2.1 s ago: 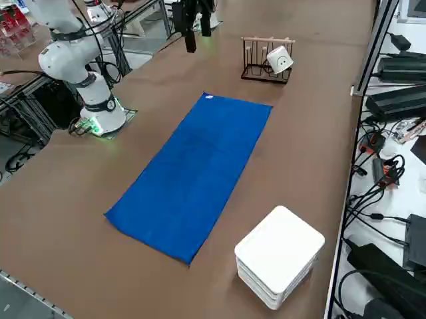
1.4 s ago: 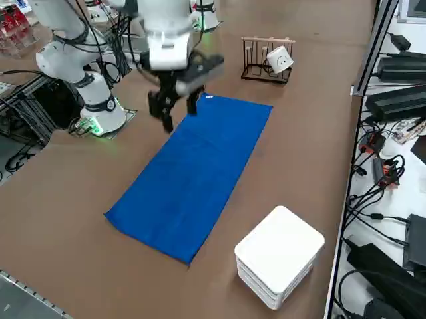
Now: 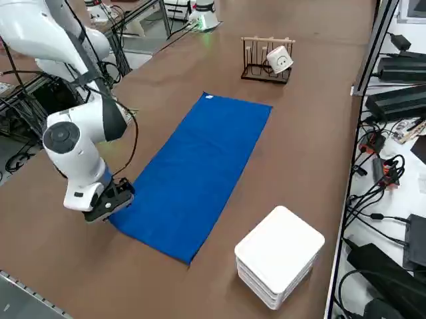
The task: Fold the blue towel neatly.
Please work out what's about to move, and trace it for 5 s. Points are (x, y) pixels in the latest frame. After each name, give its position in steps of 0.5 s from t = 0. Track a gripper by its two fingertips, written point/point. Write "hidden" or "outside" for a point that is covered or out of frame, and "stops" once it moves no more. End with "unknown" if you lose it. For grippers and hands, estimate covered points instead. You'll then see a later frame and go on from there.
blue towel: (191, 175) (191, 175) (191, 175) (192, 175) (192, 175) (193, 175) (200, 167) (207, 159) (213, 150) (218, 139) (220, 132)
gripper: (103, 217)/(129, 203) (100, 222)/(125, 208) (99, 224)/(121, 211) (105, 222)/(115, 216) (107, 221)/(108, 220) (122, 204)/(122, 203) (154, 174)/(154, 173) (184, 145)/(184, 145) (205, 116)/(205, 116) (212, 93)/(212, 93) (214, 83)/(214, 83)

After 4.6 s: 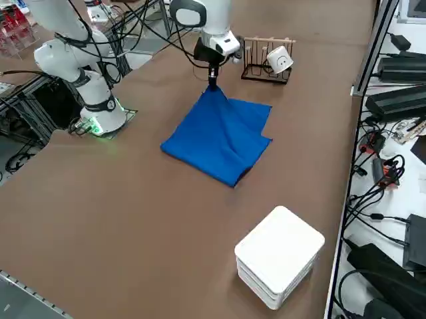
blue towel: (219, 136) (220, 130) (220, 126) (219, 125) (218, 124) (218, 123) (218, 125) stops
gripper: (213, 90)/(213, 90) (213, 81)/(214, 81) (210, 77)/(210, 77) (207, 78)/(207, 78) (204, 77)/(204, 76) (203, 77)/(204, 76) (204, 80)/(205, 75) (208, 77)/(213, 65) (222, 79)/(229, 67) (243, 94)/(256, 83) (255, 101)/(270, 94)

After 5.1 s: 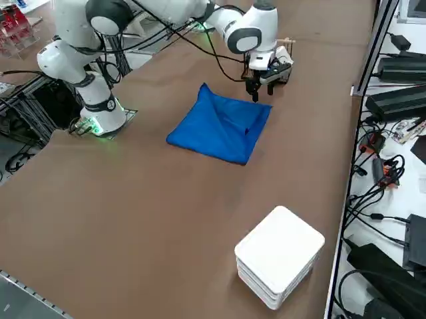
gripper: (256, 102)/(271, 95) (252, 108)/(267, 103) (251, 111)/(266, 107) (251, 113)/(264, 109) (254, 112)/(262, 110) (259, 111)/(259, 111) (264, 108)/(264, 108) (266, 105)/(266, 105) (271, 99)/(272, 99) stops

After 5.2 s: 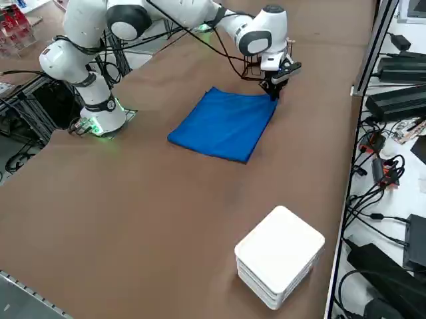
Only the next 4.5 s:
gripper: (275, 99)/(276, 99) (272, 100)/(281, 95) (273, 98)/(290, 90) (274, 86)/(290, 77) (270, 85)/(284, 75) (266, 86)/(280, 76) (260, 93)/(274, 80) (246, 96)/(260, 82) (226, 87)/(242, 72) (209, 65)/(225, 50)

